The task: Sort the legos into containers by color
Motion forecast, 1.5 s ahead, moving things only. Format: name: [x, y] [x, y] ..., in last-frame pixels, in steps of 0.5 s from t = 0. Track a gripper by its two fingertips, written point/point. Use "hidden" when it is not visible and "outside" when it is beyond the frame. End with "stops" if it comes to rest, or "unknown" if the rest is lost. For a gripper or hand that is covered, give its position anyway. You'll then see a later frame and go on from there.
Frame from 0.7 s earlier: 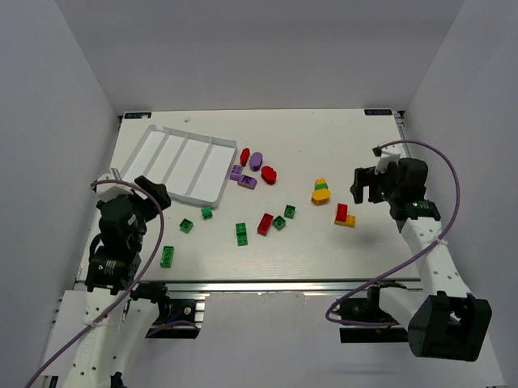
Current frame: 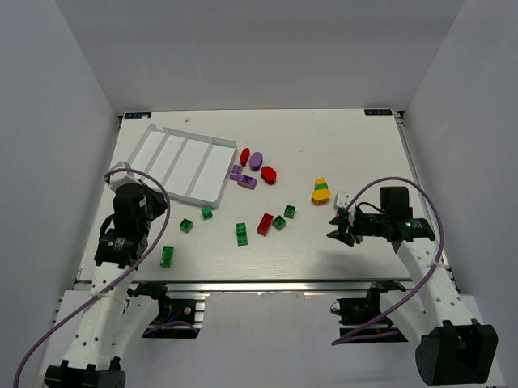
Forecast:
robot's left gripper: [160, 194]/[161, 194] [152, 217]/[167, 201] [147, 224]/[155, 204] [148, 232]/[155, 211]
robot's right gripper: [326, 234]/[329, 223] [323, 234]/[329, 215] [321, 225]/[325, 214] [319, 219]/[324, 207]

